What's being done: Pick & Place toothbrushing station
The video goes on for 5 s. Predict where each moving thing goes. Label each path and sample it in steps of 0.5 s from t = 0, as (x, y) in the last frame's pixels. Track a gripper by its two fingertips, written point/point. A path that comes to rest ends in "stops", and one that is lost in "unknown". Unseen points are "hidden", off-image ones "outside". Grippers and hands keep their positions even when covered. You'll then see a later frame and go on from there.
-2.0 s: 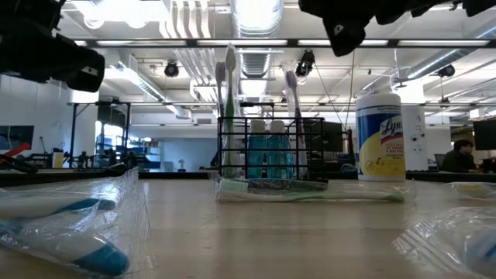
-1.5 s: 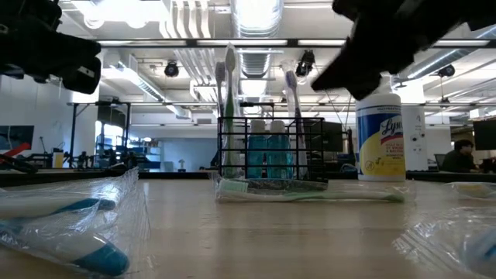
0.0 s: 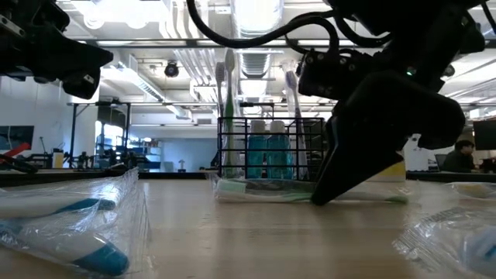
wrapped green toothbrush: (312, 191) (298, 143) (293, 22) (290, 21) (287, 20) (273, 22) (270, 23) (268, 21) (265, 16) (287, 32) (309, 49)
robot's left gripper: (110, 70)/(109, 69) (111, 61)/(110, 60) (113, 56)/(112, 55) (141, 1)/outside outside outside outside outside outside outside (313, 31)/(314, 30)
robot's right gripper: (321, 217)/(318, 211) (297, 143)/(297, 143) outside outside outside outside outside outside outside outside outside

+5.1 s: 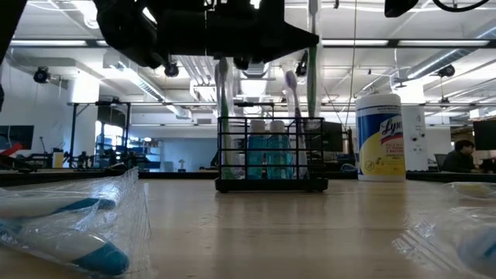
wrapped green toothbrush: (313, 53) (312, 49) (312, 46) (311, 44) (311, 43) (310, 42) (308, 34) (305, 25) (302, 17) (303, 20) (302, 22)
robot's left gripper: (314, 37)/(314, 36) (317, 4)/(318, 4) (309, 16)/(310, 16) (307, 29)/(308, 28) (308, 49)/(309, 49) (313, 36)/(315, 37) outside outside outside outside outside

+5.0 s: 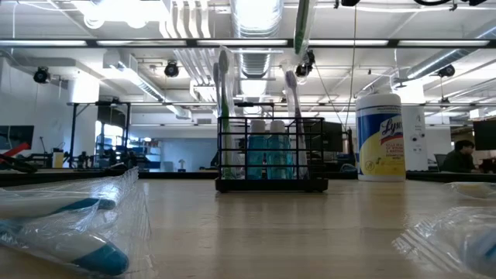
wrapped green toothbrush: (302, 22) (304, 23) (308, 31) (303, 67) (299, 106) (298, 119) stops
robot's left gripper: outside outside outside outside outside outside (141, 2)/(140, 1) (117, 2)/(117, 2) (111, 25)/(110, 24) (109, 29)/(107, 28) (108, 28)/(107, 27)
robot's right gripper: outside outside outside (295, 31)/(295, 31) (283, 87)/(284, 88) (282, 90)/(284, 92) (293, 49)/(297, 58) outside outside outside outside

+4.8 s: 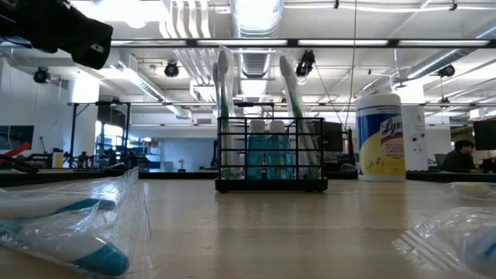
wrapped orange toothbrush: (474, 191) (474, 191) (474, 191) (474, 191) (474, 191) (471, 192) (432, 149) (370, 76) (325, 40) (307, 56) (301, 82)
robot's left gripper: (108, 28)/(107, 28) (108, 28)/(107, 27) (108, 28)/(107, 27) (109, 35)/(108, 35) (111, 37)/(109, 37) (111, 37)/(110, 36) (112, 37)/(110, 36) (114, 28)/(113, 27) (114, 28)/(113, 27) (119, 32)/(117, 31) (121, 35)/(120, 34)
robot's right gripper: outside outside outside outside outside outside (458, 174)/(458, 174) (343, 4)/(344, 5) (317, 15)/(317, 16) (301, 32)/(302, 32) (293, 61)/(293, 61)

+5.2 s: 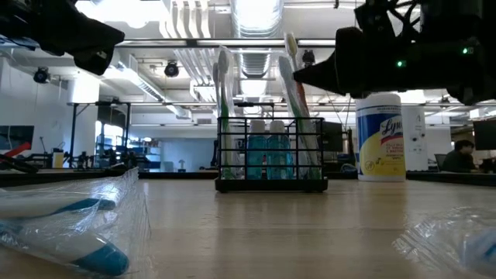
wrapped orange toothbrush: (301, 95) (303, 115) (307, 104) (310, 108) (312, 115) stops
wrapped blue and white toothbrush: (56, 203) (56, 203) (56, 203) (56, 203) (56, 203) (56, 203) (56, 203) (58, 203) (61, 202) (56, 186) (68, 188)
wrapped teal and white toothbrush: (66, 244) (66, 244) (66, 244) (66, 244) (66, 244) (66, 244) (66, 244) (67, 244) (69, 243) (69, 242) (76, 238)
robot's left gripper: (121, 35)/(120, 33) (121, 35)/(120, 34) (122, 34)/(120, 33) (122, 34)/(120, 33) (119, 40)/(118, 39) (65, 53)/(62, 51) outside outside outside stops
robot's right gripper: (294, 77)/(294, 78) (297, 107)/(297, 108) (298, 88)/(302, 90) (303, 82)/(312, 85) (320, 8)/(330, 14) outside (226, 10)/(223, 27) (83, 122)/(92, 126) (122, 199)/(125, 196) (129, 192)/(129, 191) (202, 180)/(202, 180)

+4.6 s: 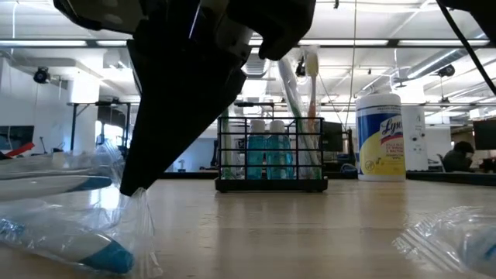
wrapped blue and white toothbrush: (54, 182) (71, 189) (88, 196) (95, 198) (95, 198) (95, 198) (121, 82) (212, 25) (270, 9) (274, 16) (273, 18)
wrapped teal and white toothbrush: (69, 242) (78, 237) (88, 233) (91, 231) (91, 231) (91, 228) (84, 230) stops
robot's right gripper: (132, 189)/(132, 189) (212, 171)/(212, 171) (245, 159)/(244, 157) (189, 114)/(174, 111) (181, 176)/(161, 163) (169, 211)/(161, 201) (165, 112)/(165, 112) outside outside outside outside

